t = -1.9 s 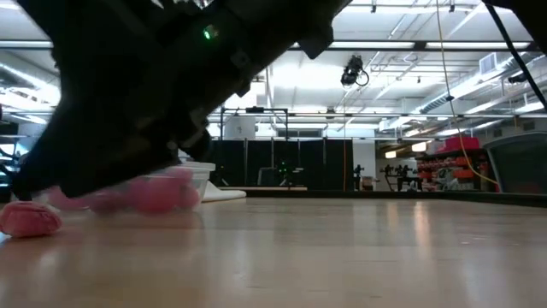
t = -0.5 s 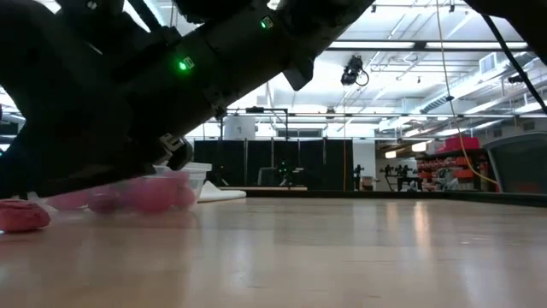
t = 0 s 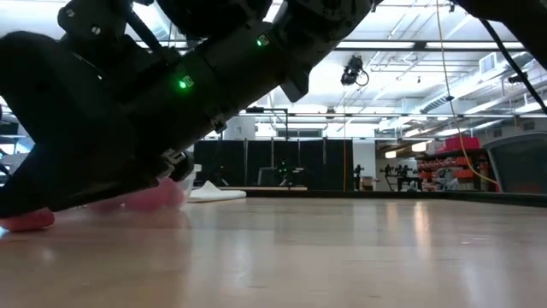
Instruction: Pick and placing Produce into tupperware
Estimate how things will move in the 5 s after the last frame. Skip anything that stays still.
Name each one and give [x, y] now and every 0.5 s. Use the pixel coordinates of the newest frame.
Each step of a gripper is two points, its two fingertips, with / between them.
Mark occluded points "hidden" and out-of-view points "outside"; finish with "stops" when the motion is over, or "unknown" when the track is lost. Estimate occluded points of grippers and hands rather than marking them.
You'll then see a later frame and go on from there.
wrinkled red fruit: [24, 215] [30, 161] [51, 77] [99, 168] [105, 192] [86, 197] [79, 199] stops
clear tupperware with produce: [103, 185] [103, 185] [105, 183] [116, 178] [123, 184] stops
robot's left gripper: outside outside outside outside outside outside outside outside outside [150, 21]/[149, 19] [158, 61]/[157, 60]
robot's right gripper: outside/[44, 202] [11, 196]/[24, 196] [71, 59]/[75, 61] [86, 165]/[102, 165] [130, 76]/[148, 83] outside [431, 0]/[425, 17] outside/[415, 8] [423, 44]/[411, 61] [420, 79]/[411, 95] [418, 101]/[412, 114]

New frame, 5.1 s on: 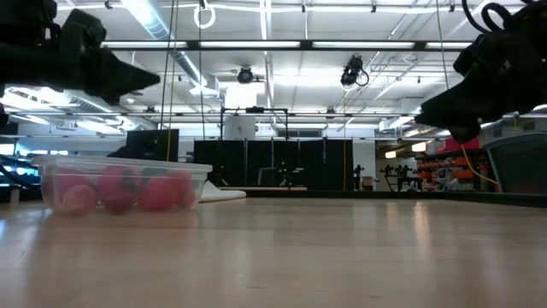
robot's left gripper: [158, 77]/[158, 77] [158, 87]/[157, 86] [154, 72]/[154, 71] [144, 45]/[144, 43] [145, 47]/[145, 45] [147, 52]/[147, 50] stops
robot's right gripper: [420, 107]/[413, 119] [420, 106]/[413, 118] [420, 106]/[414, 118] [423, 73]/[415, 89] stops

